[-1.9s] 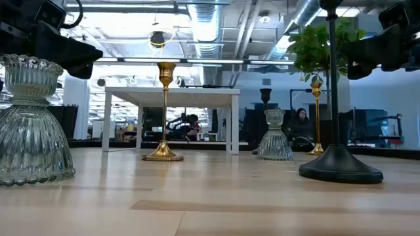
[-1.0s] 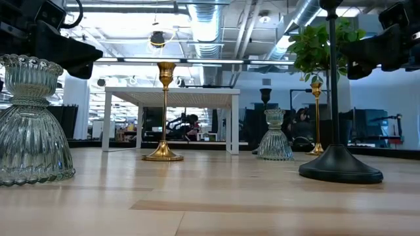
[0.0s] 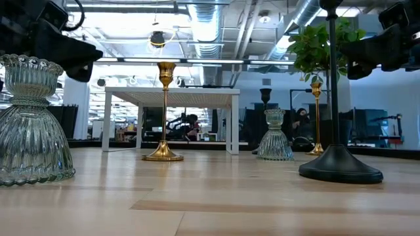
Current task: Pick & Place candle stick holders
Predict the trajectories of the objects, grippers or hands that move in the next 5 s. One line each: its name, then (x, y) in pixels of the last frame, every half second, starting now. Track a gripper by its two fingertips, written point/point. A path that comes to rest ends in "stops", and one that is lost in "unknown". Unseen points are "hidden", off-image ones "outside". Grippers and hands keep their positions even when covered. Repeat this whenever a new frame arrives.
robot's left gripper: (101, 55)/(95, 50) (102, 51)/(97, 42) (102, 47)/(98, 37) (102, 47)/(98, 37) (102, 46)/(98, 35) (107, 34)/(103, 23) (112, 40)/(109, 32) outside (133, 9)/(132, 8) (125, 21)/(125, 20) (125, 19)/(125, 18)
robot's right gripper: (340, 51)/(340, 51) (340, 51)/(340, 51) (340, 49)/(340, 49) (338, 49)/(338, 49) (338, 50)/(338, 50) (338, 40)/(338, 40) (337, 30)/(337, 30) (337, 16)/(337, 16) (311, 9)/(311, 9) (301, 12)/(301, 12) (301, 11)/(301, 11)

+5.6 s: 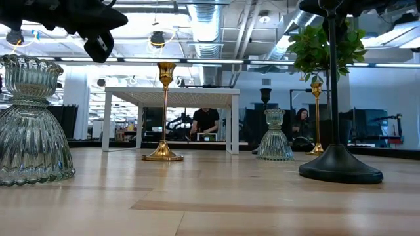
gold candlestick holder: (164, 113) (164, 113) (164, 113) (164, 113) (164, 113) (164, 113) (164, 113) (164, 112) (157, 99) (155, 60) (158, 23)
robot's left gripper: (126, 19)/(126, 19) (133, 71)/(133, 71) (139, 95)/(139, 95) (156, 101)/(155, 95) (164, 98)/(165, 82) (171, 106)/(173, 93) (172, 102)/(175, 94) (174, 97)/(174, 97) (166, 93)/(167, 93) (160, 45)/(160, 44) (160, 8)/(161, 7)
robot's right gripper: (300, 7)/(300, 7) (300, 7)/(300, 7) (300, 7)/(300, 7) (300, 7)/(300, 7) (300, 8)/(300, 8) (300, 7)/(300, 7) (299, 8)/(299, 8) (299, 9)/(299, 9) (299, 12)/(299, 12) (300, 14)/(300, 14) (298, 16)/(298, 16)

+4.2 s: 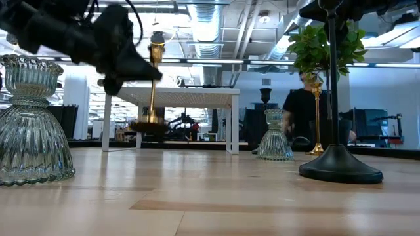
gold candlestick holder: (153, 90) (157, 40) (157, 31) (156, 49) (155, 67) (154, 71) stops
robot's left gripper: (162, 74)/(162, 73) (163, 23)/(164, 22) (152, 17)/(153, 16) (155, 49)/(156, 48) (157, 67)/(157, 67) (158, 74)/(159, 74) (154, 71)/(160, 70) (152, 71)/(162, 65) (159, 45)/(161, 39) (161, 22)/(161, 22) outside
robot's right gripper: (300, 14)/(300, 14) (300, 14)/(300, 14) (298, 13)/(298, 13) (296, 11)/(296, 11) (289, 19)/(289, 19) (287, 20)/(287, 20) (287, 20)/(287, 20) (287, 20)/(287, 20) (300, 14)/(300, 14) (319, 41)/(319, 41) (329, 33)/(329, 33)

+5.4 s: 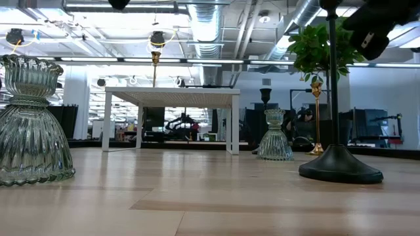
tall black candlestick holder: (336, 90) (336, 90) (336, 90) (336, 90) (335, 90) (335, 90) (327, 64) (319, 37) (276, 24) (213, 22) (189, 41)
robot's right gripper: (345, 27)/(345, 27) (346, 25)/(346, 25) (352, 26)/(352, 26) (368, 46)/(365, 50) (353, 48)/(335, 82) (311, 58)/(306, 77) (312, 54)/(312, 55) (286, 11)/(286, 11) (257, 0)/(257, 0) (207, 8)/(207, 8) (180, 33)/(180, 33)

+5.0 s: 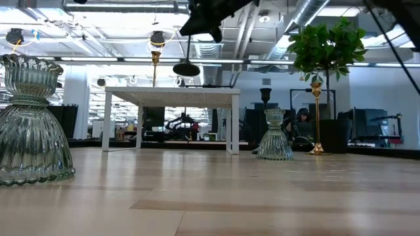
tall black candlestick holder: (189, 41) (185, 55) (186, 63) stops
robot's right gripper: (180, 33)/(180, 33) (180, 52)/(180, 52) (180, 64)/(180, 64) (179, 65)/(179, 65) (180, 64)/(180, 64) (178, 63)/(180, 64) (178, 65)/(183, 69) (207, 46)/(210, 54) (239, 10)/(238, 16) (251, 8)/(251, 9) outside

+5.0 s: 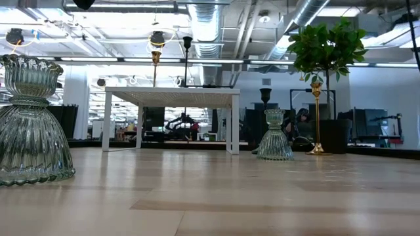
robot's right gripper: outside outside (272, 26)/(272, 26) (282, 66)/(282, 66) (274, 93)/(274, 93) (272, 96)/(272, 96) (275, 98)/(274, 99) (280, 120)/(276, 124) (274, 107)/(272, 110) (277, 107)/(276, 108) (277, 125)/(276, 125)

